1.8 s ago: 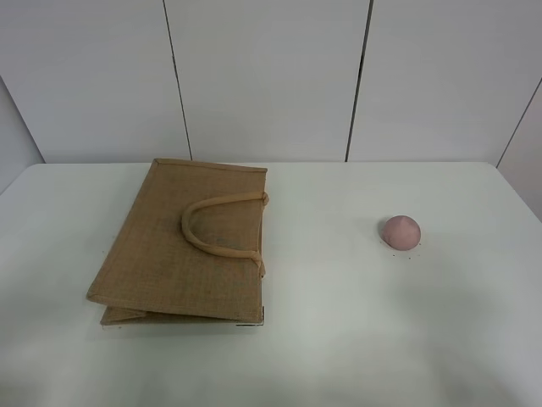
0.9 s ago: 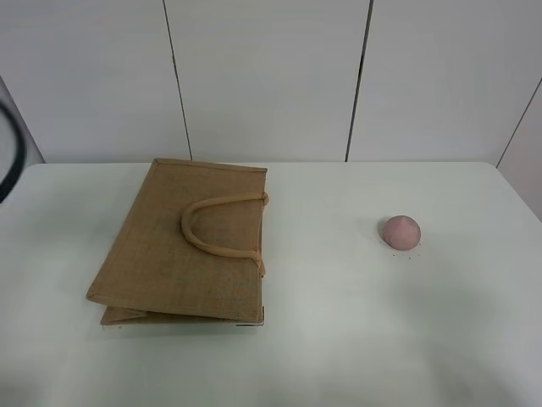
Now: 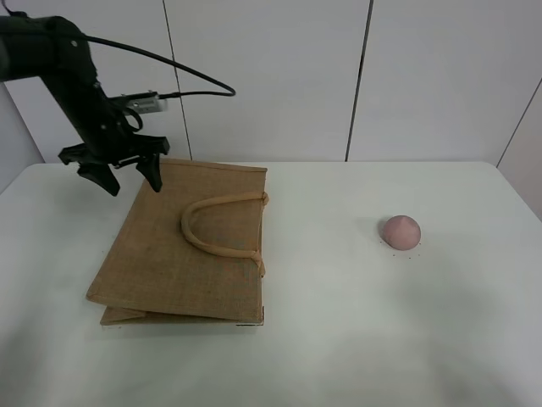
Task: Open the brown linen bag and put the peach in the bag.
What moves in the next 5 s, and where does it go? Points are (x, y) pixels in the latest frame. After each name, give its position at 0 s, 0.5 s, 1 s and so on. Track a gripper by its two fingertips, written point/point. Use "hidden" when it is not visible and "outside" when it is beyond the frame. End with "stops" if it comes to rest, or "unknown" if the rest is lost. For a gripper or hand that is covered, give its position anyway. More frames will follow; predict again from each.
brown linen bag: (188, 242) (188, 242) (188, 242) (188, 243) (188, 244) (188, 239) (187, 226) (186, 216) stops
left gripper: (115, 195)/(158, 191) (146, 209)/(186, 206) (167, 224)/(205, 222) (175, 235)/(202, 233) (182, 234)/(193, 235) (180, 189)/(186, 190) (161, 100)/(168, 101) (146, 62)/(153, 64) (143, 57)/(150, 58) stops
right gripper: outside outside outside outside outside outside outside outside (483, 240)/(540, 240) (424, 220)/(482, 217) (384, 232)/(434, 228)

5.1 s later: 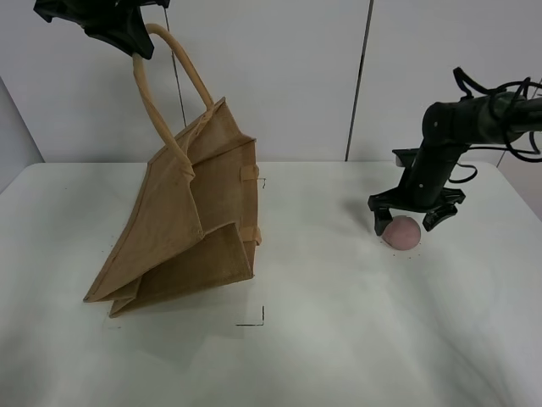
brown linen bag: (186, 214) (186, 214) (186, 214) (189, 212) (194, 207) (197, 206) (200, 205) stops
pink peach: (401, 232) (403, 231) (399, 174) (335, 135) (242, 169) (206, 189) (197, 203) (187, 216) stops
left gripper: (143, 57)/(150, 58) (143, 57)/(150, 58) (143, 57)/(150, 58) (140, 52)/(147, 53) (133, 40)/(140, 42) (130, 36)/(138, 38) stops
right gripper: (379, 235)/(427, 231) (389, 239)/(415, 231) (389, 178)/(402, 170) (325, 137)/(340, 130) (231, 166)/(243, 162) (223, 178)/(243, 173) (254, 182)/(288, 174) (286, 185)/(333, 175) (364, 179)/(415, 174) (412, 185)/(469, 184) (483, 263)/(524, 263)

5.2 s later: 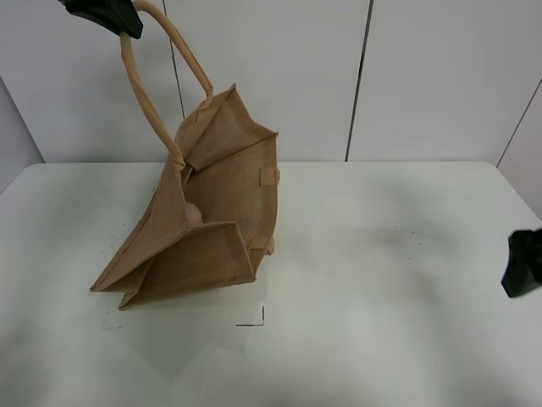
brown linen bag: (202, 204) (202, 204) (204, 208) (210, 222) (212, 235) stops
left gripper: (130, 36)/(138, 38) (130, 37)/(138, 38) (135, 48)/(143, 50) (158, 100)/(165, 102) (192, 181)/(205, 180) (178, 194)/(214, 191) (138, 176)/(177, 179) (100, 177)/(144, 177) (61, 178)/(110, 175) outside outside

